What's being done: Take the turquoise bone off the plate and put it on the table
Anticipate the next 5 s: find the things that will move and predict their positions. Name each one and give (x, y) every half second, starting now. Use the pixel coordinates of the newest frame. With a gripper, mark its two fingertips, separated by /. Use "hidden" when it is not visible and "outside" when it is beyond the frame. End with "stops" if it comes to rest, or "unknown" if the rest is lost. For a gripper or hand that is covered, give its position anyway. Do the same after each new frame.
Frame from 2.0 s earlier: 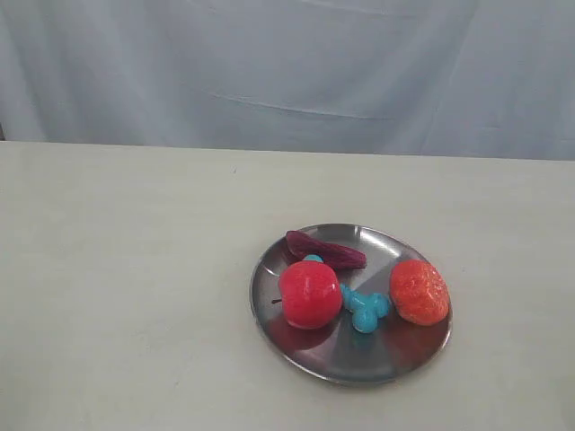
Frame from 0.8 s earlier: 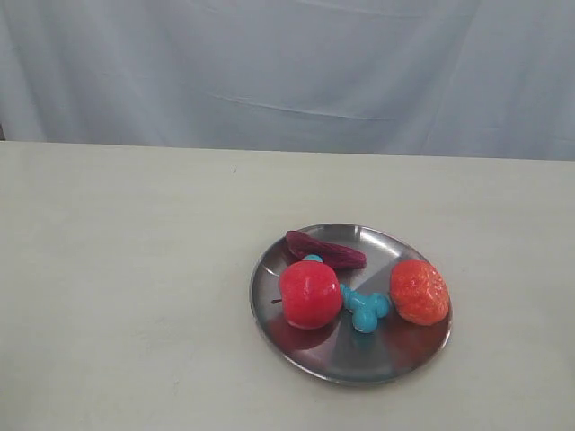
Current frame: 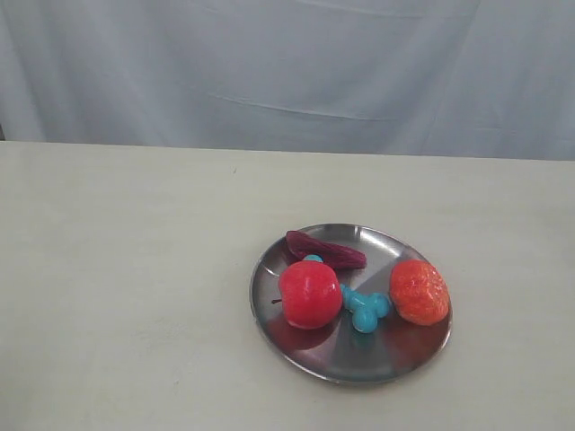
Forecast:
turquoise bone: (340, 290) (340, 290) (340, 290) (340, 290) (339, 287) (337, 283) (337, 283) (337, 283) (336, 269) (394, 153) (474, 47)
red apple: (310, 295) (310, 295) (310, 295) (310, 295) (306, 289) (297, 286) (294, 299) (304, 315) (307, 312) (323, 309) (337, 312)
robot's right gripper: outside outside (435, 157)/(435, 157) (384, 241)/(384, 241) (331, 293)/(355, 273) (331, 282)/(356, 262) (330, 278)/(355, 258) (328, 306)/(353, 287) (335, 298)/(350, 287) (358, 162)/(380, 152) outside

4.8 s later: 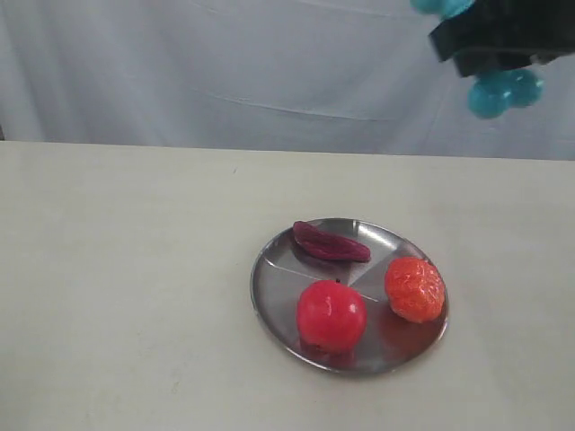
turquoise bone: (474, 47) hidden (557, 136) (530, 215) (515, 251) (504, 271) (494, 291) (494, 293) stops
red apple: (332, 315) (344, 308) (360, 321) (347, 316) (339, 313) (333, 312) (328, 311) stops
robot's right gripper: (477, 57)/(508, 47) outside (554, 133)/outside (514, 223)/(539, 221) (491, 275)/(514, 275) (485, 289)/(507, 290) (485, 298)/(508, 299) (476, 298)/(515, 299) (528, 162)/(529, 162) outside outside

